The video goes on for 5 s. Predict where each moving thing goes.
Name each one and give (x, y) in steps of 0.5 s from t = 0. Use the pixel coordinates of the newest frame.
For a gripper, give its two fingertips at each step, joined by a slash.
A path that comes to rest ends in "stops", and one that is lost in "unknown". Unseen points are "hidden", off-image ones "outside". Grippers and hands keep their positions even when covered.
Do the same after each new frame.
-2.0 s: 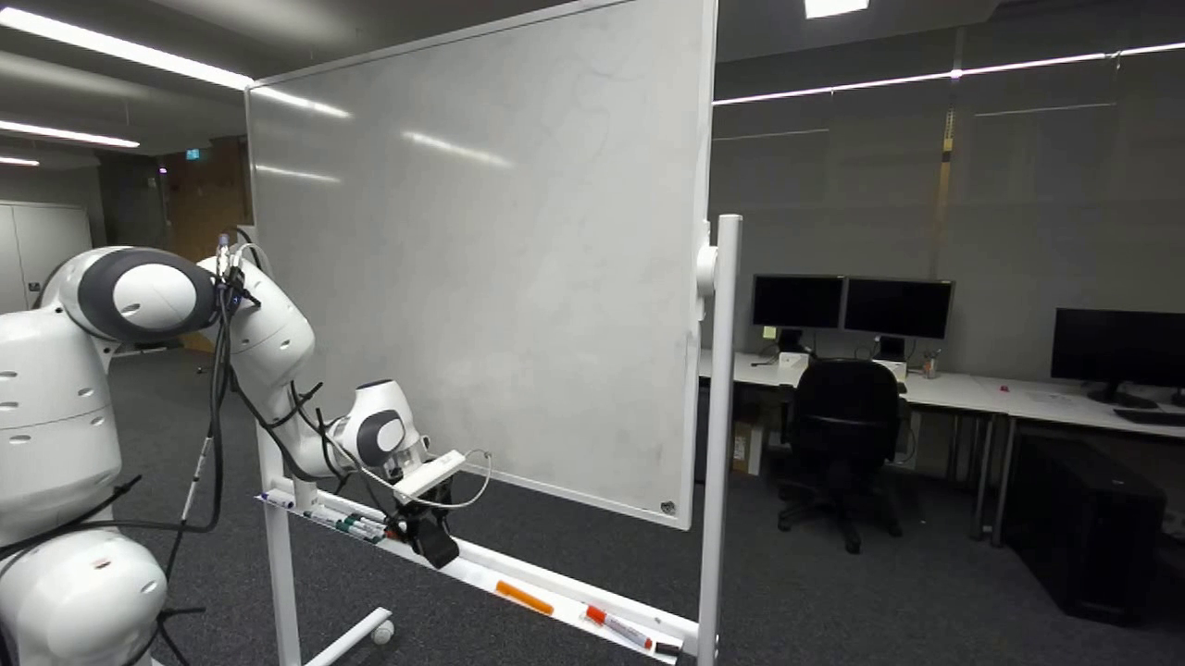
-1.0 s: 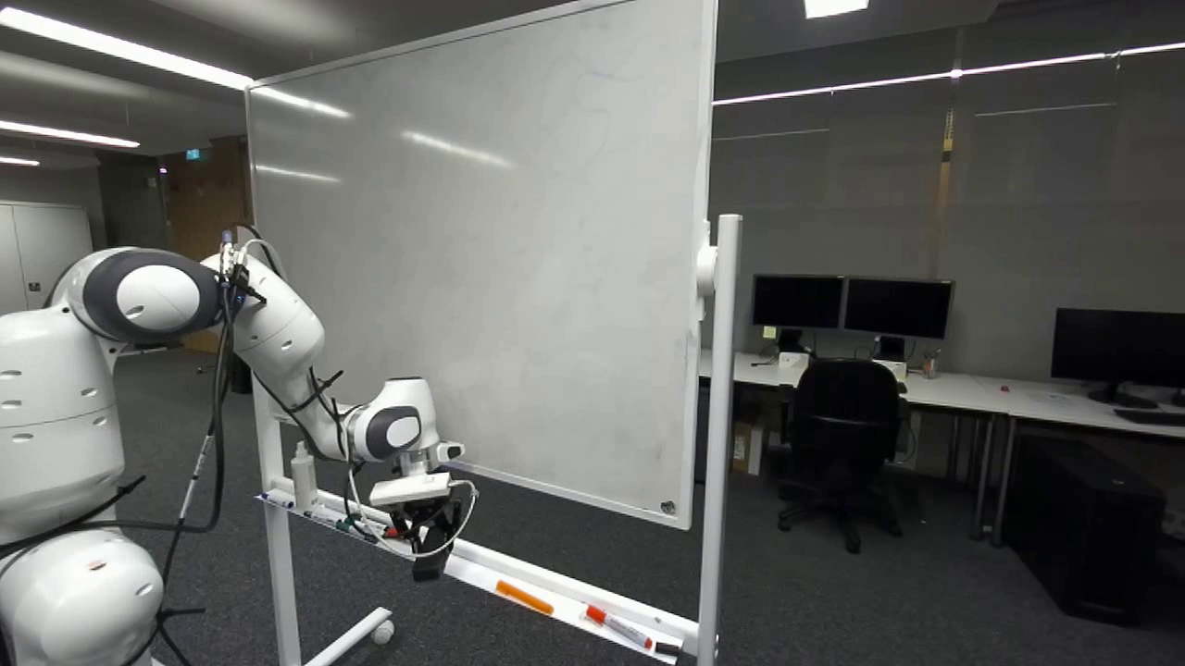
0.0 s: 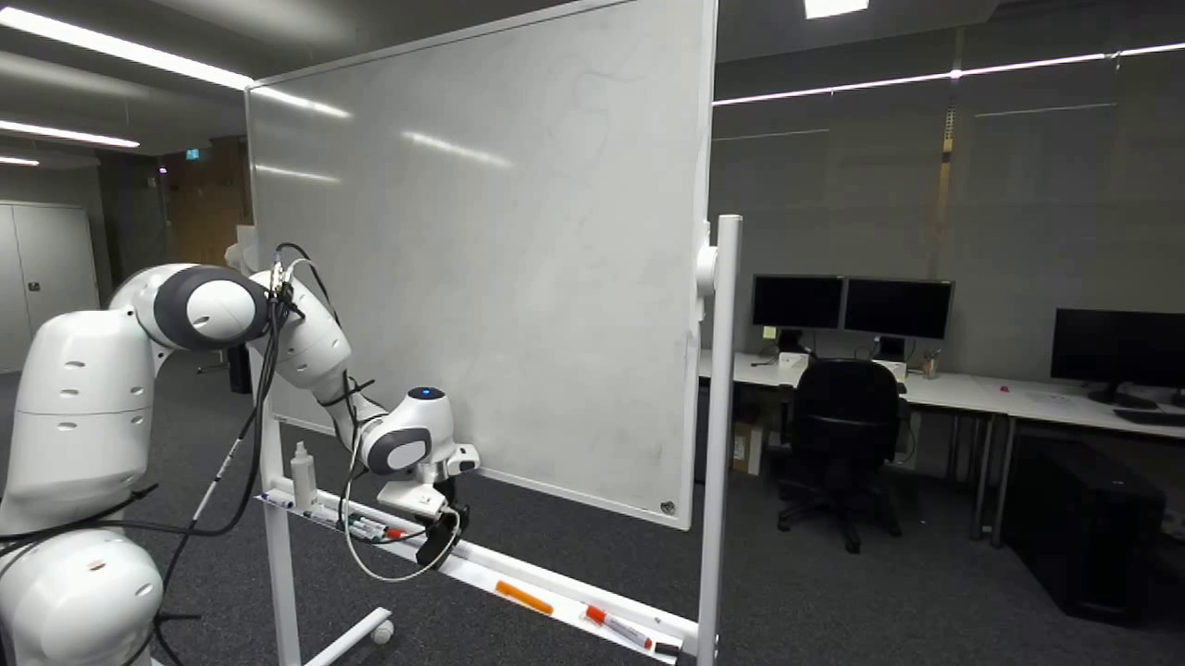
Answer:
gripper: (454, 543)/(434, 538) (457, 549)/(437, 545) (461, 553)/(441, 547) (463, 554)/(444, 549) (462, 556)/(443, 551) (461, 558)/(441, 553) (463, 557)/(438, 551) (467, 554)/(433, 547) (458, 538)/(424, 533) (427, 538)/(388, 536) (399, 508)/(353, 510)

